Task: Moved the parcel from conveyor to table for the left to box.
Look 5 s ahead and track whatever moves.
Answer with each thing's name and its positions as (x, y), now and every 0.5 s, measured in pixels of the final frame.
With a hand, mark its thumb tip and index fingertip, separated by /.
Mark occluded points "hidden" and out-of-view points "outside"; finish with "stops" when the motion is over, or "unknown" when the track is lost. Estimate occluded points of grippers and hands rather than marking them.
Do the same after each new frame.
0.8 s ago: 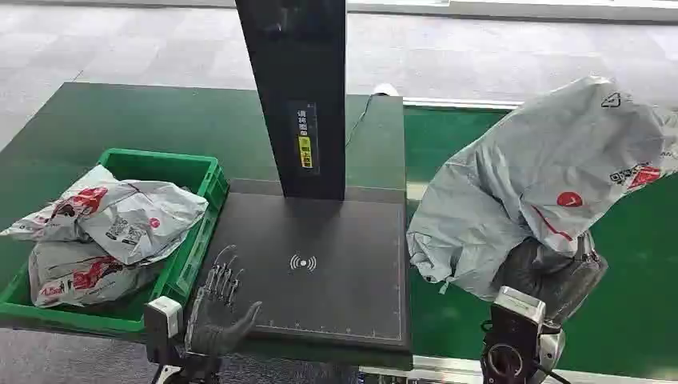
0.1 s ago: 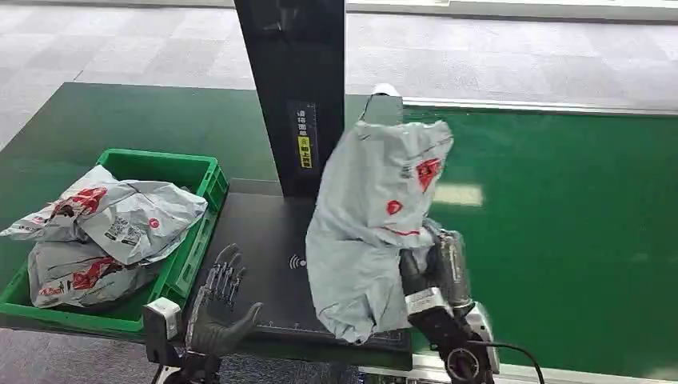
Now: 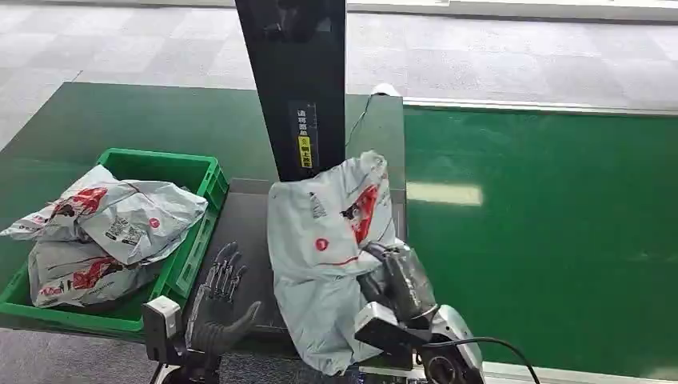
large grey plastic parcel with red and black print: (332, 259) (311, 292) (314, 290) (313, 290) (313, 291) (317, 291) (319, 292) (318, 298) (304, 294) (246, 258) (153, 216)
left robot hand: (260, 302)/(245, 266) (260, 299)/(239, 262) (210, 280)/(159, 251) (257, 305)/(218, 248) (296, 326)/(271, 248) (301, 335)/(293, 265) (304, 332)/(308, 285) (294, 312)/(301, 298) (262, 293)/(271, 287) (188, 282)/(203, 270) (81, 270)/(105, 249)
right robot hand: (361, 277)/(367, 247) (317, 317)/(312, 289) (317, 309)/(314, 249) (334, 291)/(361, 225) (349, 277)/(400, 205) (355, 279)/(407, 208) (358, 281)/(413, 210) (360, 282)/(415, 213) (362, 282)/(418, 213) (365, 281)/(422, 214) (366, 280)/(425, 214)

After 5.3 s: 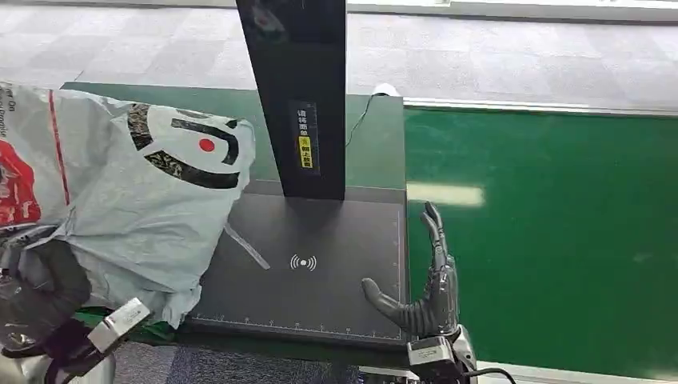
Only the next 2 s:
large grey plastic parcel with red and black print: (108, 200) (97, 201) (102, 200) (122, 200) (125, 202)
left robot hand: (29, 252)/(52, 230) (43, 219)/(57, 206) (85, 203)/(88, 196) (139, 211)/(131, 204) (143, 212)/(135, 205)

